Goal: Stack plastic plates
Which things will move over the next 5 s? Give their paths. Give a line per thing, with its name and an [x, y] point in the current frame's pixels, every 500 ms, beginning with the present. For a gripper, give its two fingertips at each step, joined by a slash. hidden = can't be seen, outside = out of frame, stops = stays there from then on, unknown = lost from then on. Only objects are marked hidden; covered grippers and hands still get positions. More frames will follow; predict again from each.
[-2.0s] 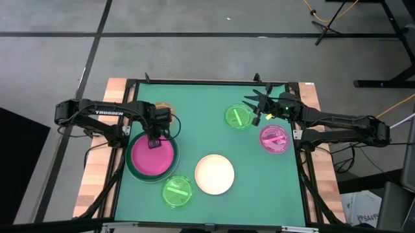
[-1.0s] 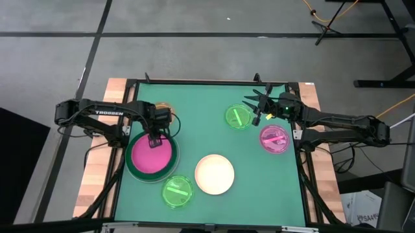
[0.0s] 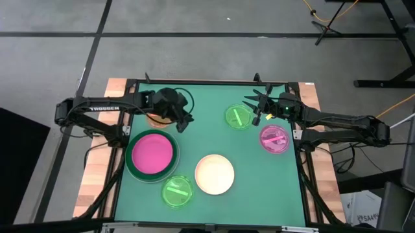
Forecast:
cream plate: [215, 174] [215, 174] [215, 174] [215, 174] [215, 174] [215, 174] [212, 175] [210, 177] [211, 175] [205, 168] [188, 158]
robot's left gripper: [192, 117]/[194, 120] [203, 131]/[204, 135] [204, 144]/[206, 147] [207, 153]/[208, 157] [206, 154]/[208, 158] [205, 156]/[206, 160] [205, 157]/[205, 159] [206, 158]/[206, 158] [208, 157]/[208, 157] [206, 150]/[206, 150] [185, 136]/[185, 136]

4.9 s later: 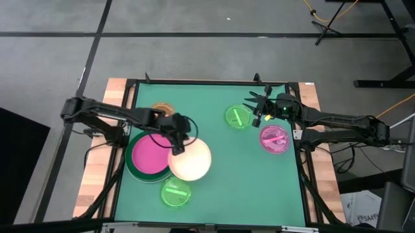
cream plate: [189, 159] [176, 156] [164, 153] [155, 152] stops
robot's left gripper: [188, 138]/[188, 138] [171, 136]/[171, 136] [160, 136]/[160, 136] [149, 134]/[149, 134] [146, 134]/[147, 135] [146, 134]/[147, 135] [146, 133]/[148, 136] [146, 132]/[148, 135] [153, 126]/[156, 129] [161, 118]/[164, 120] [161, 102]/[164, 103]

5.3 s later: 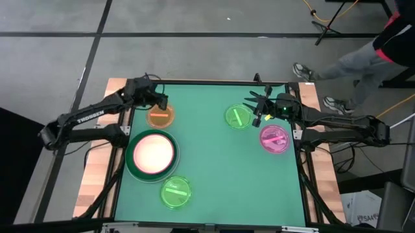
robot's left gripper: [165, 95]/[168, 96] [160, 96]/[163, 97] [158, 97]/[161, 98] [161, 92]/[164, 93] [166, 83]/[169, 84] [160, 95]/[161, 98] [159, 100]/[161, 103] [160, 100]/[161, 103] [160, 104]/[161, 107] stops

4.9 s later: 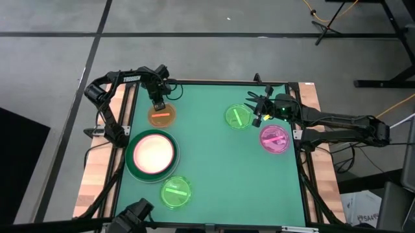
translucent orange plate: [162, 115] [165, 116] [171, 114] [180, 112] [179, 127] [167, 141] [158, 146] [153, 150] [153, 153] stops
robot's left gripper: [161, 105]/[161, 105] [161, 105]/[161, 105] [166, 102]/[166, 102] [177, 98]/[177, 98] [178, 113]/[178, 113] [165, 137]/[165, 137] [153, 136]/[153, 136] [156, 137]/[156, 137] [156, 140]/[156, 140] [159, 139]/[159, 141] [156, 139]/[155, 141]

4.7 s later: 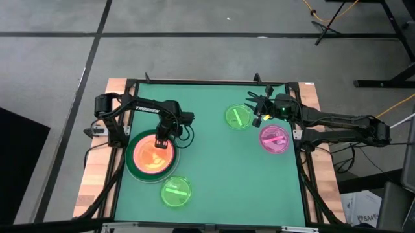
robot's left gripper: [159, 139]/[159, 141] [156, 138]/[156, 141] [183, 133]/[183, 136] [204, 125]/[204, 129] [207, 122]/[207, 126] stops
robot's right gripper: [245, 103]/[246, 99] [245, 103]/[246, 99] [245, 103]/[246, 99] [246, 101]/[248, 97] [249, 95]/[254, 88] [251, 101]/[254, 96] [249, 109]/[252, 104] [249, 111]/[251, 106] [249, 113]/[252, 107] [249, 115]/[252, 110] [249, 116]/[251, 111]

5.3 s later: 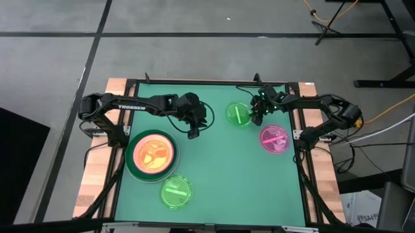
translucent green plate: [239, 114] [239, 114] [241, 117] [245, 121] [244, 123] [240, 126] [235, 130] [233, 131] [230, 132] stops
robot's left gripper: [207, 122]/[207, 126] [207, 122]/[207, 126] [207, 122]/[207, 126] [207, 122]/[207, 126] [206, 122]/[207, 125] [205, 116]/[206, 119] [210, 107]/[212, 109] [215, 116]/[217, 118] [217, 119]/[219, 120] [217, 123]/[219, 125] [217, 125]/[219, 126]
robot's right gripper: [249, 116]/[251, 111] [249, 116]/[251, 111] [250, 115]/[251, 112] [250, 113]/[250, 113] [249, 113]/[249, 113] [246, 112]/[246, 112] [237, 116]/[237, 116] [231, 119]/[231, 119] stops

